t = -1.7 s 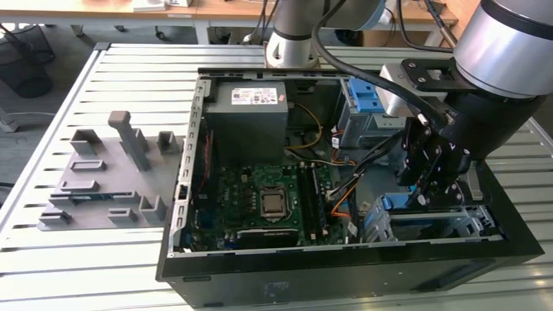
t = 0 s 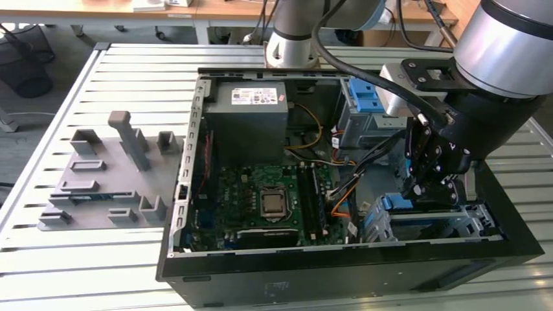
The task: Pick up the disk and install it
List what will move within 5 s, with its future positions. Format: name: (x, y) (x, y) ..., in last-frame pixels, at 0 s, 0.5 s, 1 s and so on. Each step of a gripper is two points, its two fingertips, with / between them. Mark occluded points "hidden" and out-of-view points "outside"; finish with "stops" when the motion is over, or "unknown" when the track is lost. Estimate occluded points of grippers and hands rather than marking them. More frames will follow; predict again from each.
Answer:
gripper: (410, 195)/(410, 195) (410, 195)/(410, 195) (412, 195)/(412, 195) (425, 194)/(425, 194) (436, 193)/(436, 193) (439, 190)/(439, 191) (443, 184)/(443, 185) (444, 178)/(444, 178) (441, 172)/(442, 172) (441, 172)/(442, 173) (439, 168)/(441, 172)

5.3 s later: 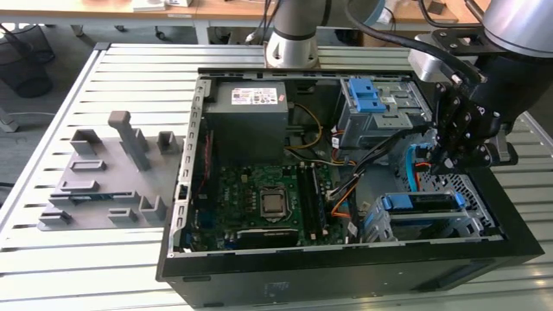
gripper: (436, 162)/(441, 171) (435, 161)/(439, 170) (435, 162)/(440, 171) (435, 165)/(440, 174) (434, 167)/(439, 175) (435, 170)/(437, 173) (434, 172)/(436, 176) (434, 179)/(436, 183) (433, 179)/(435, 183) (434, 185)/(436, 188) (435, 187)/(437, 191)

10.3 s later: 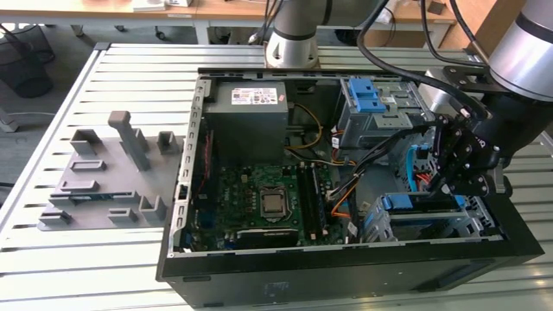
gripper: (435, 192)/(437, 196) (435, 190)/(438, 198) (438, 186)/(442, 194) (440, 185)/(443, 192) (442, 188)/(442, 188) (442, 188)/(442, 188) (442, 188)/(442, 188) (441, 188)/(441, 188) (433, 188)/(433, 188) (427, 188)/(427, 189) (431, 184)/(431, 184)

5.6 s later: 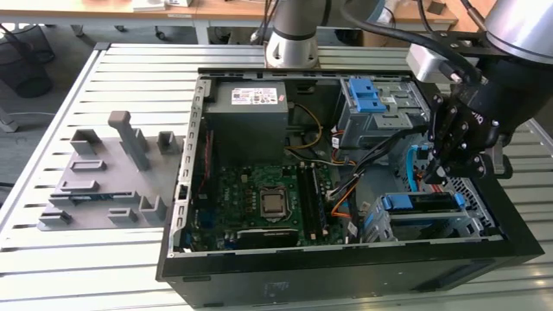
gripper: (431, 180)/(431, 180) (429, 179)/(429, 179) (434, 171)/(434, 172) (434, 165)/(434, 165) (430, 156)/(430, 157) (427, 150)/(427, 151) (424, 144)/(426, 149) (422, 142)/(426, 151) (419, 143)/(424, 152) (418, 145)/(422, 153) (416, 148)/(420, 156)

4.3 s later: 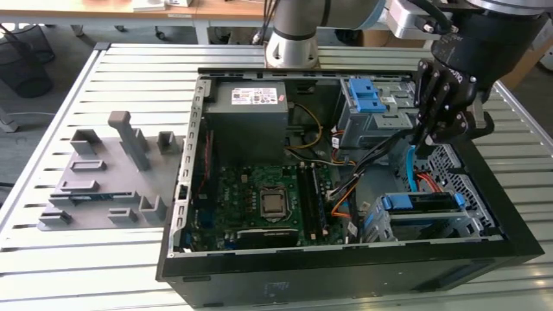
gripper: (418, 144)/(422, 153) (417, 147)/(421, 155) (415, 150)/(419, 158) (415, 153)/(417, 157) (412, 150)/(413, 153) (412, 153)/(413, 157) (414, 158)/(415, 161) (414, 159)/(415, 162) (417, 167)/(418, 171) (419, 176)/(421, 180) (420, 177)/(422, 181)

